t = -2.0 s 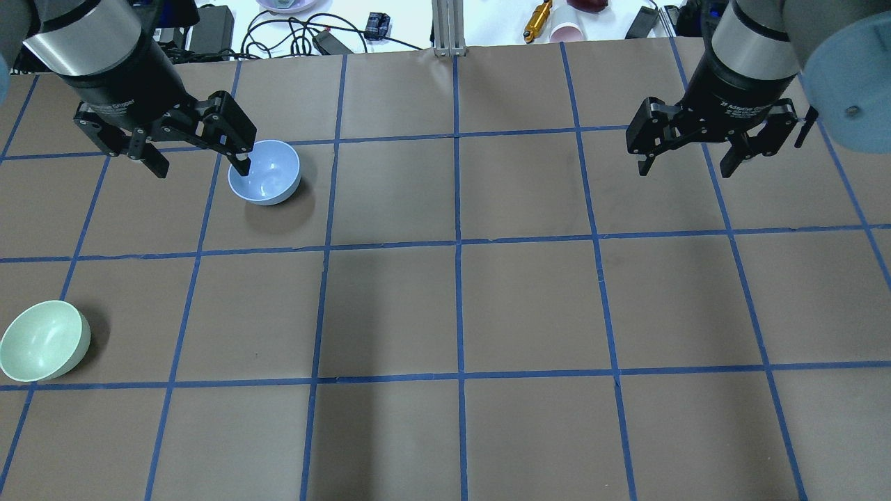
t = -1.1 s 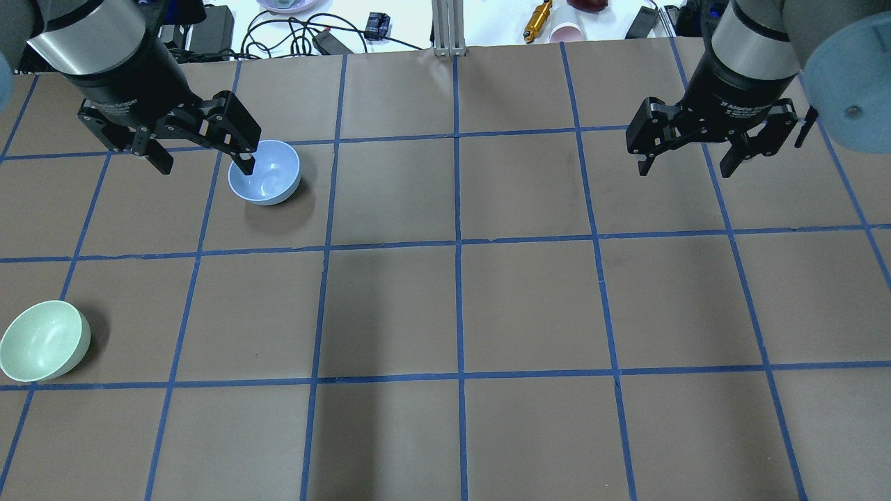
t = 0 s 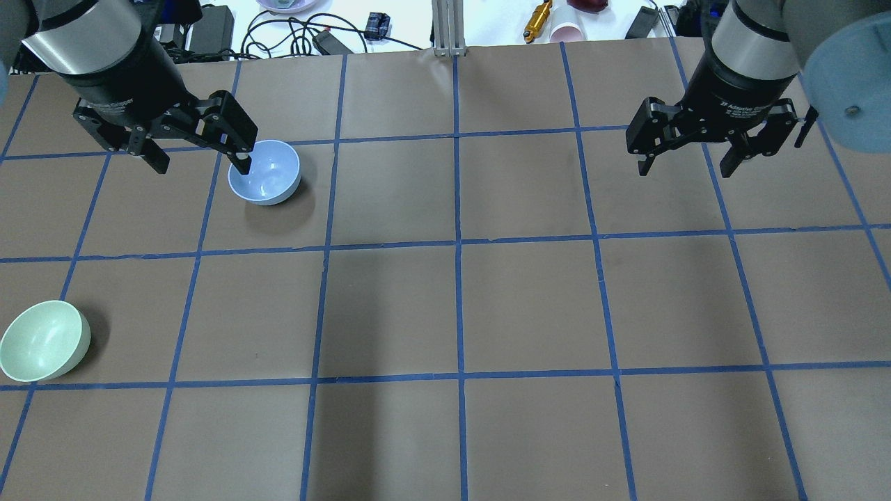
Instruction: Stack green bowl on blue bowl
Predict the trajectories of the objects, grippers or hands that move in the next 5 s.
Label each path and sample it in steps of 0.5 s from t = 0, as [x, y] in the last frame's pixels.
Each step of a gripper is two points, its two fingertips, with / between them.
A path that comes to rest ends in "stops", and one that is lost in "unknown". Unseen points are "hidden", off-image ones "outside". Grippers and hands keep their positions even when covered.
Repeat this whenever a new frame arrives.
left gripper: [163, 171]/[245, 173] [93, 181]/[171, 178] [6, 216]/[71, 209] [0, 278]/[6, 256] [0, 310]/[17, 287] [0, 342]/[28, 318] [0, 366]/[39, 342] [0, 371]/[46, 346] [7, 371]/[46, 351] [26, 365]/[43, 354] [31, 362]/[41, 355]

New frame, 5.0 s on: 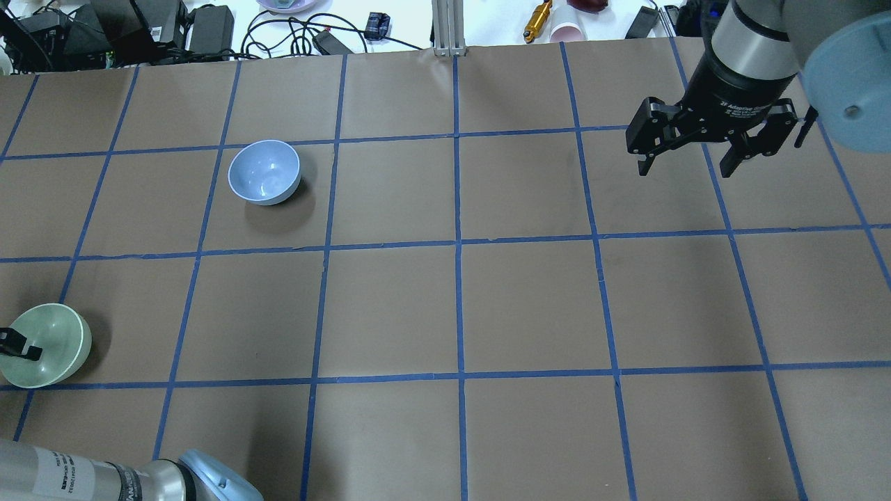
green bowl: [46, 345] [46, 345] [39, 332] [49, 306] [108, 249] [167, 193] [205, 159] [226, 145] [240, 138] [243, 141] [246, 144]
left gripper: [31, 362]/[40, 355] [28, 361]/[39, 354] [18, 347]/[29, 340] [26, 322]/[37, 316] [86, 269]/[96, 263] [146, 216]/[155, 210] [185, 184]/[194, 179] [206, 169]/[215, 165] [221, 161]/[229, 157] [224, 165]/[232, 161] [227, 168]/[235, 164]

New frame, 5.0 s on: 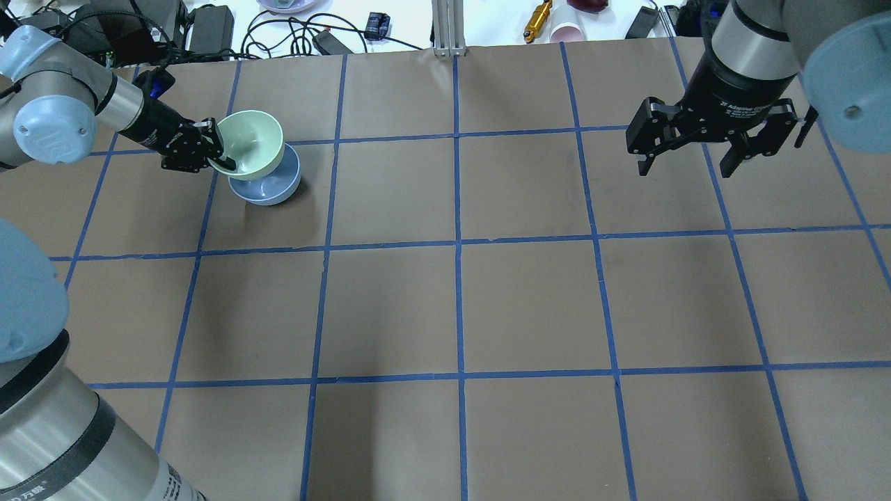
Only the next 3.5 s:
green bowl: [246, 145] [259, 164] stops
left gripper: [227, 168]/[235, 164] [228, 179]/[240, 168] [216, 177]/[244, 156] [198, 153]/[246, 132] [186, 134]/[254, 121] [197, 143]/[276, 132] [180, 157]/[265, 150] [169, 159]/[256, 154]

